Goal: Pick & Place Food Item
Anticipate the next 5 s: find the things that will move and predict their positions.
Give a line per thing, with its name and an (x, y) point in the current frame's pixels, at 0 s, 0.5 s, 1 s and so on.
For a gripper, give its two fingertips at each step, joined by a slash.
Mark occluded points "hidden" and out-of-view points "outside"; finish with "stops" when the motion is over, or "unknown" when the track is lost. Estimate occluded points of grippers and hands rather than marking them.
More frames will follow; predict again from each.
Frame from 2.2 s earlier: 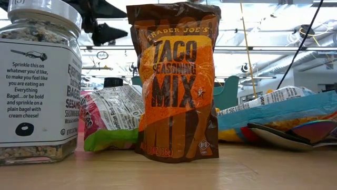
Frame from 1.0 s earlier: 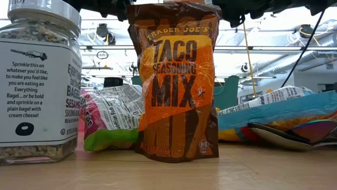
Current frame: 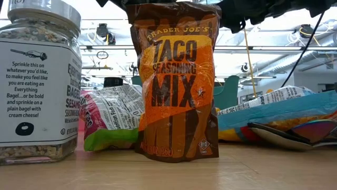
orange spice jar with black lid: (194, 11) hidden hidden (197, 10) (198, 11) (200, 11) hidden hidden hidden hidden (207, 57)
robot's left gripper: (198, 51)/(201, 40) (194, 19)/(195, 11) outside (209, 7)/outside (210, 11)/(212, 2) (207, 28)/(210, 19) (194, 43)/(198, 33) (198, 33)/(204, 20) (195, 27)/(193, 5) (205, 37)/(208, 19) (208, 37)/(211, 20)
robot's right gripper: (215, 10)/(209, 18) outside/(224, 11) outside outside outside outside (211, 10)/(208, 18) (194, 38)/(191, 43) (195, 45)/(192, 49) (194, 43)/(191, 48) (196, 46)/(193, 50)

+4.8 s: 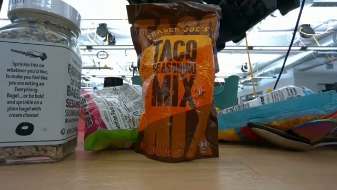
orange spice jar with black lid: (207, 57) (206, 56) hidden (127, 45) (91, 58) (87, 85) (83, 93) (95, 94) (96, 100) stops
robot's left gripper: (208, 38)/(211, 21) (208, 36)/(210, 24) (189, 26)/(191, 16) (134, 41)/(139, 36) (101, 57)/(109, 54) (106, 77)/(114, 77) (104, 80)/(108, 77) (117, 86)/(118, 82) (125, 92)/(125, 89) (125, 83)/(119, 70) (140, 46)/(136, 33)
robot's right gripper: (196, 47)/(193, 51) (195, 46)/(192, 50) (210, 33)/(203, 44) (226, 3)/(216, 21) (222, 6)/(215, 23) (222, 5)/(215, 22) (223, 6)/(216, 23) (222, 3)/(214, 21) (222, 3)/(215, 21) (227, 13)/(218, 29) (233, 25)/(224, 40)

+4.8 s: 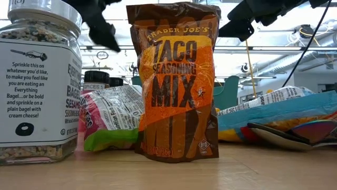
yellow ramen packet: (258, 112) (258, 112) (258, 112) (258, 112) (258, 112) (257, 113) (258, 115) (284, 103) (247, 84) (241, 89) (246, 73)
silver metal spoon: hidden hidden hidden hidden hidden hidden hidden (242, 99) (223, 42) (223, 45) (219, 24)
robot's left gripper: (135, 57)/(128, 42) (139, 49)/(136, 37) (142, 44)/(140, 31) (143, 43)/(142, 29) (143, 43)/(142, 29) (143, 43)/(142, 28) (143, 43)/(142, 28) (143, 43)/(142, 28) (152, 29)/(152, 10) (163, 38)/(165, 21) (177, 17)/outside
robot's right gripper: (229, 17)/(220, 32) (248, 54)/(238, 67) (271, 52)/(255, 63) (242, 88)/(245, 94) (246, 104)/(248, 109) (245, 119)/(247, 122) (250, 119)/(250, 119) (246, 87)/(246, 87) (231, 40)/(231, 40) (233, 44)/(233, 44) (227, 20)/(227, 20)

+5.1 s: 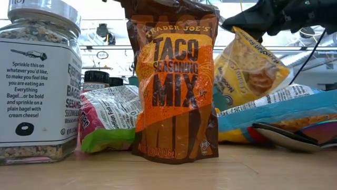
yellow ramen packet: (247, 70) (248, 71) (246, 73) (245, 78) (244, 89) hidden hidden hidden hidden hidden hidden
silver metal spoon: (218, 20) (217, 21) (216, 23) (215, 26) (216, 27) hidden (111, 71) hidden hidden hidden hidden
robot's left gripper: (182, 20)/(185, 0) (195, 4)/outside outside outside outside outside (126, 49)/(127, 49) (127, 78)/(128, 79) (123, 82)/(125, 83) (116, 81)/(121, 84) (117, 79)/(126, 83)
robot's right gripper: (227, 21)/(227, 21) (227, 22)/(227, 22) (227, 23)/(227, 23) (228, 26)/(228, 26) (233, 25)/(230, 34) stops

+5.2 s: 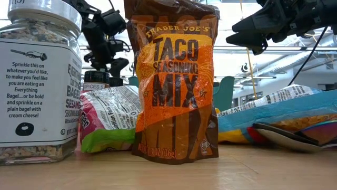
yellow ramen packet: hidden hidden hidden hidden hidden hidden (258, 107) (249, 82) (233, 42) hidden hidden
robot's left gripper: (121, 79)/(130, 82) (125, 78)/(135, 79) (137, 58)/(143, 52) (124, 45)/(125, 35) (123, 53)/(124, 44) stops
robot's right gripper: (234, 26)/(230, 36) (234, 26)/(230, 36) (235, 29)/(230, 38) (234, 21)/(228, 34) (250, 82)/(247, 83) (264, 103)/(263, 103) (267, 94)/(267, 94) (259, 62)/(259, 62) (218, 23)/(218, 23) (172, 50)/(172, 50) (165, 75)/(165, 75)

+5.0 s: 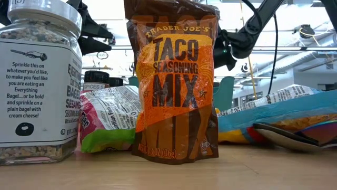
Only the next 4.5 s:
robot's left gripper: (123, 53)/(124, 43) (123, 53)/(124, 43) (123, 53)/(124, 43) (123, 54)/(124, 43) (123, 54)/(124, 43) (123, 54)/(124, 43) (124, 57)/(125, 46) (127, 60)/(129, 50) stops
robot's right gripper: (165, 75)/(165, 75) (165, 70)/(165, 73) (194, 37)/(188, 43) (277, 28)/(254, 43) outside/(323, 86) outside (333, 95)/(333, 95) (305, 23)/(302, 27) outside outside

